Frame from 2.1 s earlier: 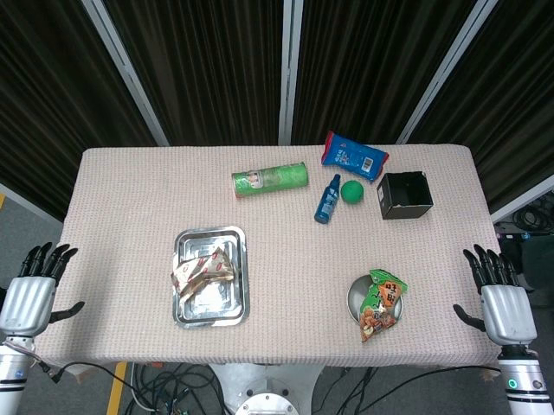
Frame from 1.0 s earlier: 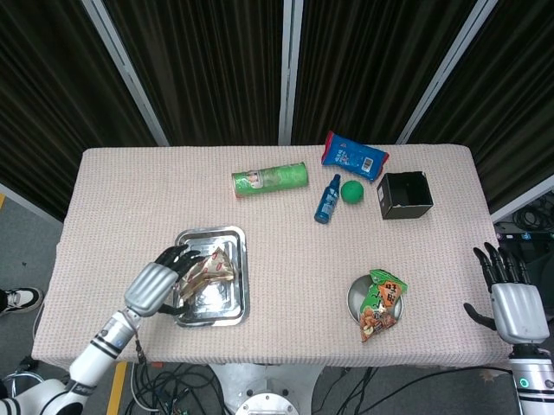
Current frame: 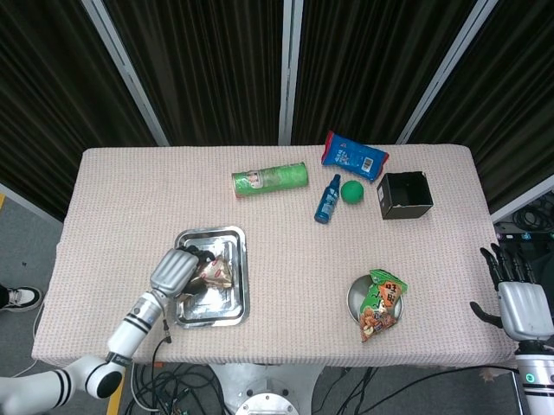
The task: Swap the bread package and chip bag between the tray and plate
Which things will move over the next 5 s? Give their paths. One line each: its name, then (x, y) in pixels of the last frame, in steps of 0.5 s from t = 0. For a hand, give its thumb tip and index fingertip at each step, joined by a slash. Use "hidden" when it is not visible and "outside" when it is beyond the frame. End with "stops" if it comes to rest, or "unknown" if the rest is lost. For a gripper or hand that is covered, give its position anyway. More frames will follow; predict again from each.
gold and red bread package: (204, 275) (224, 264) (270, 250) (293, 239) stops
green and orange chip bag: (381, 303) (381, 303) (381, 303) (381, 303) (381, 303) (381, 303) (379, 304) (372, 306) (352, 301) (297, 302) (296, 297)
left robot hand: (197, 284)/(215, 258) (223, 273)/(234, 247) (269, 257)/(281, 231) (287, 250)/(301, 218) (229, 258)/(245, 210) (154, 274)/(159, 221) (128, 287)/(127, 234) (126, 291)/(124, 238) (119, 292)/(116, 239) (104, 293)/(98, 240) (96, 292)/(87, 239)
right robot hand: (471, 303)/(481, 248) (473, 301)/(484, 247) (475, 302)/(488, 248) (475, 300)/(486, 247) (452, 303)/(450, 251) (410, 312)/(389, 265) (382, 316)/(358, 278) (377, 316)/(361, 289) (360, 310)/(342, 285) (302, 304)/(279, 279) (305, 289)/(269, 247)

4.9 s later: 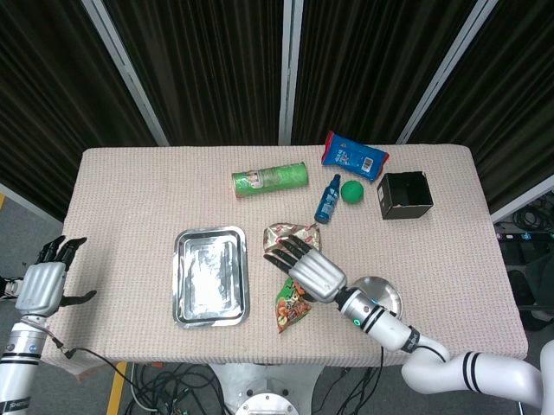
gold and red bread package: (292, 239) (292, 239) (292, 239) (294, 240) (314, 241) (364, 283) (368, 303) (367, 299) stops
left robot hand: (96, 292)/(87, 239) (97, 293)/(87, 239) (96, 296)/(87, 243) (96, 298)/(87, 245) (103, 296)/(95, 243) (114, 295)/(108, 243) (120, 298)/(117, 245) (150, 301)/(154, 247) (218, 305)/(243, 271) (258, 308)/(295, 283) (277, 311)/(319, 292)
right robot hand: (301, 297)/(264, 256) (318, 259)/(288, 212) (303, 257)/(276, 212) (302, 252)/(284, 219) (327, 251)/(311, 220) (380, 295)/(364, 262) (386, 308)/(371, 273) (396, 281)/(395, 223) (431, 261)/(455, 190) (458, 255)/(496, 185) (472, 255)/(514, 185)

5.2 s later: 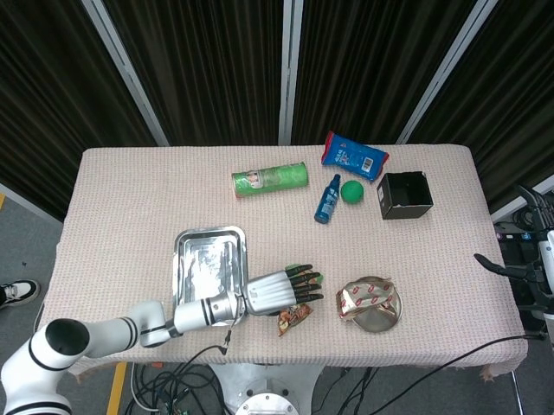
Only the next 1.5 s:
green and orange chip bag: (298, 298) (300, 295) (291, 296) (246, 257)
left robot hand: (282, 311)/(324, 297) (288, 306)/(317, 296) (284, 303)/(303, 297) (241, 262)/(258, 250)
right robot hand: (474, 255)/(517, 185) (472, 257)/(509, 186) (469, 258)/(506, 187) (466, 259)/(501, 187)

